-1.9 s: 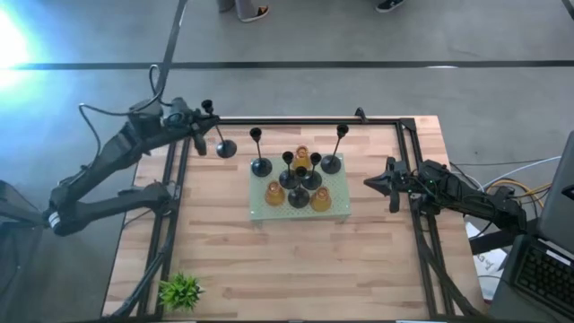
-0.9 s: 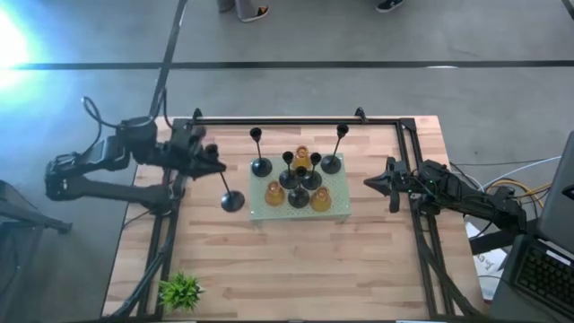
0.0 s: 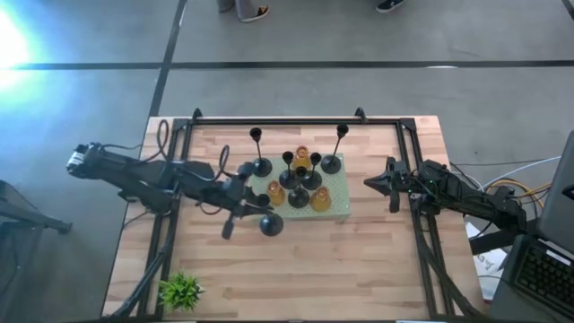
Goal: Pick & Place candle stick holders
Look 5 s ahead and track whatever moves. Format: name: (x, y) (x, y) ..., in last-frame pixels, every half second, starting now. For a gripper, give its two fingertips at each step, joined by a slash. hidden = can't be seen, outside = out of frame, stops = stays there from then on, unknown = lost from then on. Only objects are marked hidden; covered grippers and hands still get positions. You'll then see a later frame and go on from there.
black candlestick holder: (270, 216) (285, 210) (288, 207) (292, 205) (296, 204) (301, 202) (307, 198) (304, 200) (302, 198) (302, 200) (304, 193)
robot's left gripper: (270, 208)/(269, 210) (293, 208)/(293, 209) (302, 201)/(301, 202) (305, 197)/(305, 198) (307, 197)/(306, 198) (311, 196)/(311, 197) (315, 190)/(315, 191) (313, 192)/(312, 193) (311, 193)/(311, 194) (312, 189)/(312, 190) (311, 187)/(311, 188)

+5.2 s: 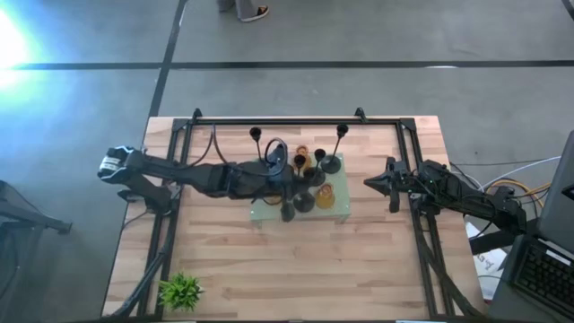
robot's left gripper: (312, 182)/(312, 183) (310, 187)/(310, 188) (310, 183)/(310, 184) (309, 184)/(310, 185) (311, 183)/(312, 188) (308, 180)/(311, 190) (281, 172)/(285, 186) (250, 190)/(248, 206) (226, 186)/(226, 190) (220, 183)/(220, 183) (225, 184)/(225, 184)

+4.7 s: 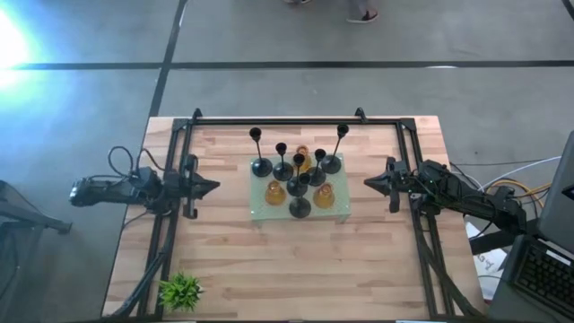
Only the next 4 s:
robot's right gripper: (364, 183)/(364, 182) (364, 183)/(364, 182) (364, 183)/(364, 182) (365, 183)/(365, 182) (365, 194)/(365, 194) stops

